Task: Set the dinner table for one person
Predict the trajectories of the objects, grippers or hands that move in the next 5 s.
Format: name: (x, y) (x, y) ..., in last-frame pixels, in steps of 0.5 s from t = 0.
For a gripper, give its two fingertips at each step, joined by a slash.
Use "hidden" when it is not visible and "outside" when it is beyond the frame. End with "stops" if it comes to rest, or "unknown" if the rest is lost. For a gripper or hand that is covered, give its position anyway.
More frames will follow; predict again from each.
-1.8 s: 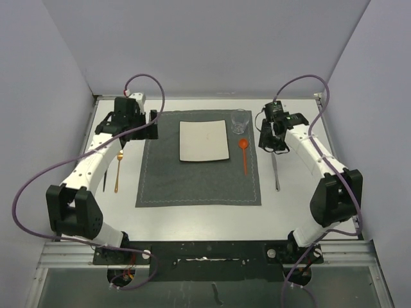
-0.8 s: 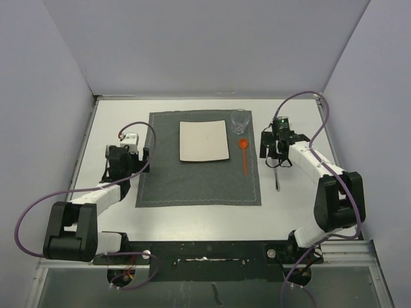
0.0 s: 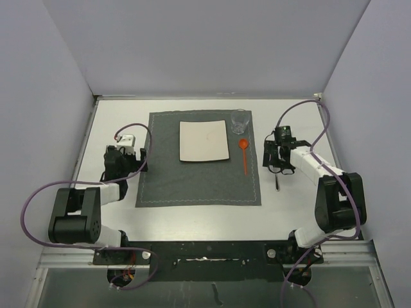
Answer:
robot's right gripper: (268, 166)/(284, 167) (270, 173)/(281, 174) (270, 174)/(280, 175) (275, 172)/(286, 173) (272, 169)/(283, 171) (272, 169)/(282, 170) (271, 170)/(280, 171) (271, 172)/(280, 173) (273, 173)/(280, 174) stops

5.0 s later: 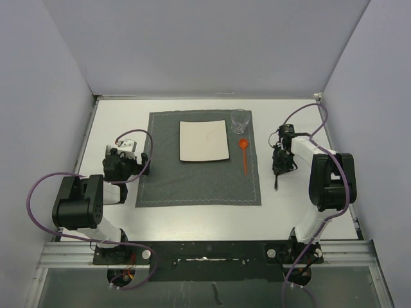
silver knife: (277, 171) (276, 173) (275, 174) (273, 172) (269, 170) (260, 168) (252, 167) stops
robot's right gripper: (276, 174)/(279, 174) (276, 179)/(278, 179) (275, 176)/(278, 176) (273, 174)/(275, 174) (269, 171)/(272, 171) (262, 167)/(265, 167) (259, 167)/(260, 167) (254, 169)/(255, 169) (250, 169)/(254, 169) stops

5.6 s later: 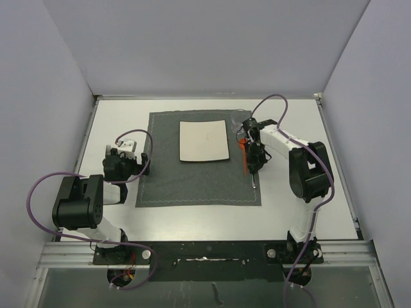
silver knife: (252, 168) (249, 163) (247, 158) (244, 158) (241, 158) (239, 157) (238, 157) (236, 156) stops
robot's right gripper: (252, 172)/(254, 172) (250, 168)/(252, 167) (247, 162)/(249, 162) (243, 163)/(245, 163) (240, 162)/(242, 162) (238, 161)/(240, 161) (237, 161)/(239, 161) (235, 162)/(237, 162) (233, 157)/(235, 157) stops

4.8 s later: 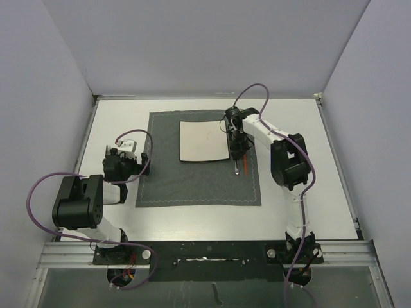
robot's right gripper: (235, 159)/(237, 159) (234, 155)/(237, 155) (235, 156)/(238, 156) (235, 156)/(237, 156) (235, 156)/(237, 156) (235, 157)/(237, 157) (234, 157)/(239, 157) (234, 157)/(241, 157) (231, 154)/(239, 154) (221, 143)/(243, 143) (247, 146)/(272, 144)

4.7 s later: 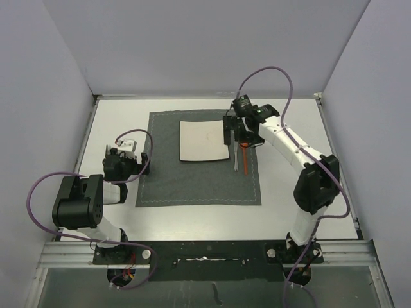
robot's left gripper: (129, 156)/(149, 159) (127, 156)/(147, 159) (125, 157)/(146, 158) (125, 156)/(146, 157) (117, 146)/(140, 146) (116, 144)/(133, 144) (110, 143)/(130, 139) (112, 163)/(129, 158) (115, 172)/(132, 167) (116, 168)/(132, 163) (112, 167)/(126, 162)
robot's right gripper: (229, 144)/(252, 143) (264, 142)/(290, 142) (271, 148)/(296, 148) (273, 156)/(297, 155) (270, 157)/(292, 153) (269, 149)/(292, 145) (268, 138)/(292, 138) (270, 146)/(294, 147) stops

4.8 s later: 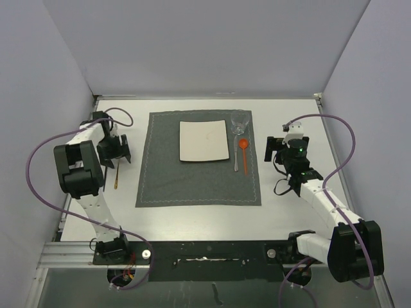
gold fork: (118, 166) (118, 166) (120, 166) (122, 166) (126, 166) (129, 166) (128, 162) (135, 158) (143, 152) (150, 150) (158, 151)
robot's left gripper: (114, 167)/(129, 162) (114, 166)/(126, 161) (118, 165)/(125, 162) (122, 165)/(123, 164) (128, 165)/(129, 165) (129, 165)/(130, 165) (129, 161)/(130, 161) (133, 155)/(134, 155) (143, 149)/(144, 149) (151, 146)/(152, 146) (158, 148)/(159, 148)

